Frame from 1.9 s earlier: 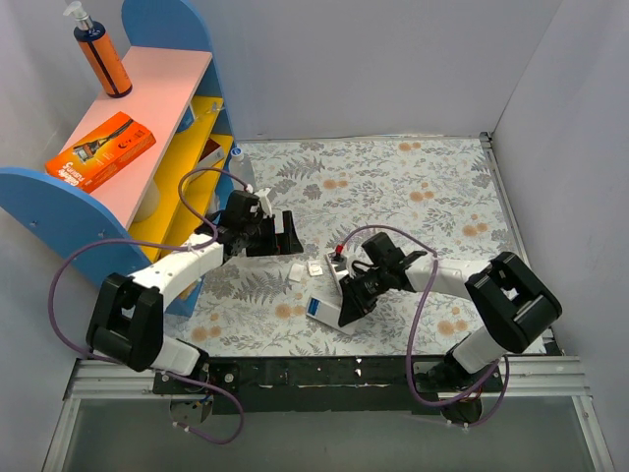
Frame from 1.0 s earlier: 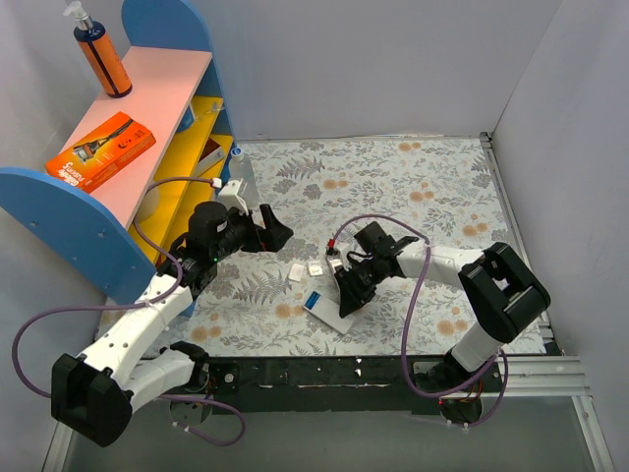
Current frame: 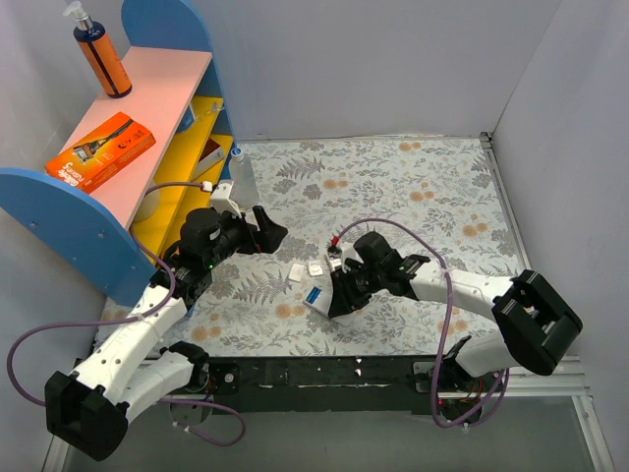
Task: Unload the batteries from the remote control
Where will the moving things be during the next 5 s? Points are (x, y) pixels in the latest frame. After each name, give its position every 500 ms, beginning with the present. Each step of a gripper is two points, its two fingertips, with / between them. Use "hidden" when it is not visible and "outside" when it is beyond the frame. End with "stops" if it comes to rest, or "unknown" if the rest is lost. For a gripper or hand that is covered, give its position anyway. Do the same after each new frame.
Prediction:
thin clear-handled screwdriver: hidden (390, 262) hidden (390, 262) (390, 262) (390, 262) (384, 260) (346, 258) (328, 261) (324, 260) (326, 265)
robot's left gripper: (255, 226)/(285, 228) (253, 225)/(284, 226) (252, 226)/(282, 227) (264, 232)/(292, 234) (267, 232)/(294, 235) (270, 233)/(296, 237) (276, 235)/(298, 240) (297, 241)/(310, 243) (310, 239)/(316, 238) (314, 242)/(317, 240) (320, 243)/(320, 242)
robot's right gripper: (329, 314)/(333, 311) (336, 321)/(342, 319) (340, 301)/(347, 298) (384, 267)/(402, 264) (388, 274)/(405, 270) (390, 273)/(394, 272) (378, 267)/(378, 267) (348, 266)/(348, 266) (333, 273)/(333, 273) (330, 275)/(330, 275) (328, 276)/(328, 276)

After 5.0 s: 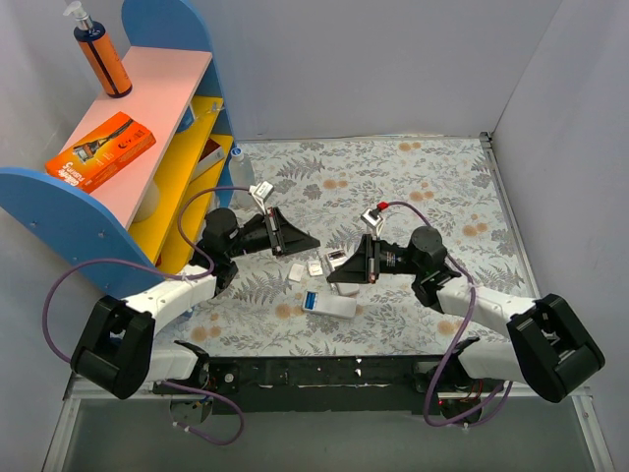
thin clear-handled screwdriver: (326, 265) (328, 264) (330, 262) (331, 259) (333, 257) (335, 257) (338, 255) (347, 244) (345, 268) (344, 291) (342, 298)
robot's left gripper: (320, 243)/(320, 242) (317, 235)/(317, 234) (317, 228)/(317, 227) (317, 229)/(317, 228) (312, 229)/(313, 227) (312, 231)/(313, 230) (310, 237)/(312, 231) (306, 252)/(315, 228) (298, 254)/(317, 237) (294, 278)/(298, 275) (296, 293)/(297, 293)
robot's right gripper: (328, 277)/(328, 277) (328, 268)/(335, 252) (334, 272)/(342, 251) (328, 269)/(337, 250) (333, 253)/(334, 252) (333, 255)/(335, 251) (333, 252)/(333, 251) (352, 247)/(353, 245) (352, 262)/(353, 260) (345, 294)/(345, 292) (338, 299)/(338, 297)

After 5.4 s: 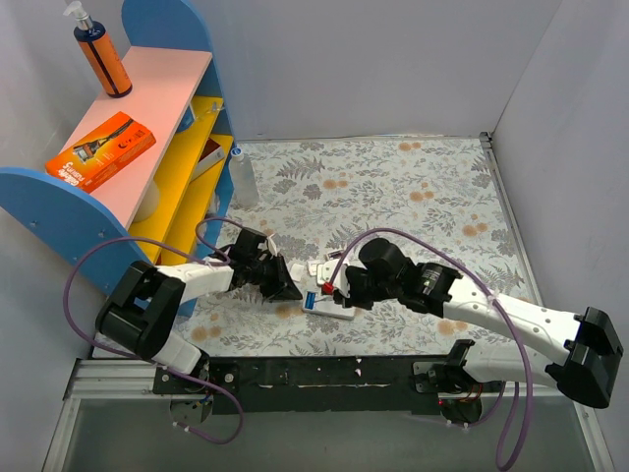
robot's right gripper: (335, 299)/(335, 297) (331, 295)/(331, 293) (330, 291)/(330, 289) (335, 293)/(335, 291) (334, 295)/(334, 293) (336, 297)/(336, 295) (329, 293)/(329, 291) (322, 295)/(322, 293) (320, 295)/(320, 293) (330, 296)/(330, 294) (318, 292)/(318, 290)

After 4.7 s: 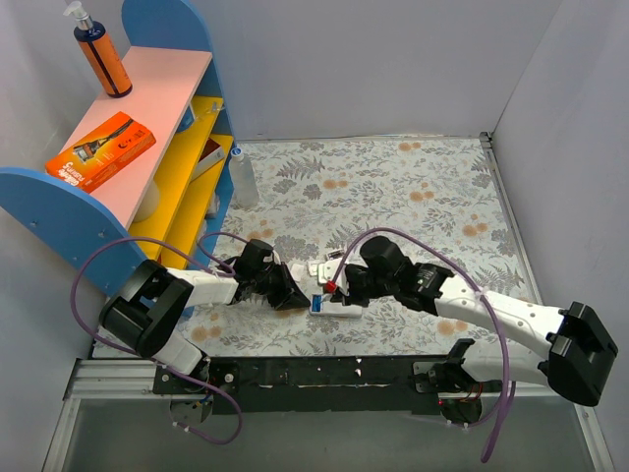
thin clear-handled screwdriver: (345, 297) (336, 292) (343, 294) (347, 295) (347, 294) (347, 291) (349, 295) (351, 301) (353, 304) (354, 307) (353, 311)
robot's right gripper: (330, 297)/(330, 295) (315, 292)/(315, 290) (326, 297)/(326, 295) (334, 297)/(334, 295) (335, 295)/(336, 293) (335, 294)/(336, 292) (338, 297)/(339, 296) (342, 301)/(343, 300) (347, 308)/(348, 306) (349, 309)/(350, 308) (352, 317)/(353, 316)

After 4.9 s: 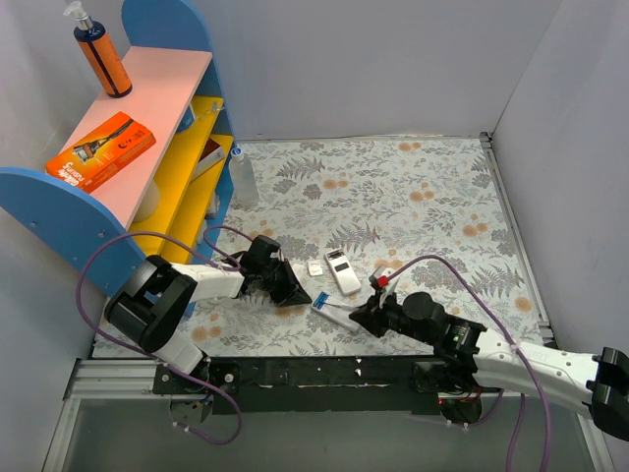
thin clear-handled screwdriver: (353, 310) (352, 313) (351, 317) (349, 317) (351, 302) (346, 313) (347, 331) (356, 329) (368, 324) stops
blue battery: (320, 300) (320, 299) (315, 292) (313, 287) (313, 287) (313, 287) hidden hidden hidden hidden hidden
robot's left gripper: (308, 301)/(310, 300) (308, 301)/(309, 300) (308, 300)/(309, 299) (306, 302)/(308, 301) (301, 303)/(306, 300) (318, 276)/(324, 274) (322, 290)/(327, 288) (324, 297)/(329, 295) (330, 312)/(336, 311) (331, 291)/(338, 290) (318, 304)/(326, 302)
robot's right gripper: (351, 314)/(352, 312) (351, 321)/(352, 320) (354, 330)/(355, 329) (353, 329)/(354, 328) (351, 307)/(353, 305) (355, 327)/(356, 326) (359, 343)/(360, 342) (370, 342)/(372, 341) (381, 336)/(382, 335) stops

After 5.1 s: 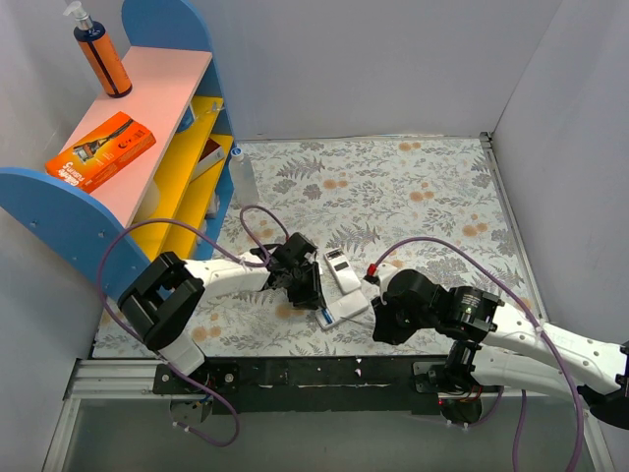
white remote with open battery compartment: (342, 310) (343, 317) (347, 320) (344, 320) (340, 322) stops
thin clear-handled screwdriver: (366, 325) (378, 311) (386, 314) (372, 313) (356, 309) (366, 314) (380, 330) (382, 334) (379, 336) stops
robot's left gripper: (318, 308)/(325, 306) (322, 327)/(328, 325) (340, 332)/(347, 330) (315, 300)/(322, 297) (308, 300)/(315, 297) (309, 309)/(317, 307) (311, 310)/(319, 308) (312, 310)/(320, 307) (309, 310)/(317, 307) (312, 306)/(321, 303) (320, 304)/(327, 302)
robot's right gripper: (375, 335)/(377, 334) (385, 323)/(386, 322) (390, 324)/(391, 323) (382, 322)/(384, 321) (353, 320)/(355, 319) (380, 329)/(381, 327) (389, 341)/(391, 340) (389, 347)/(391, 346) stops

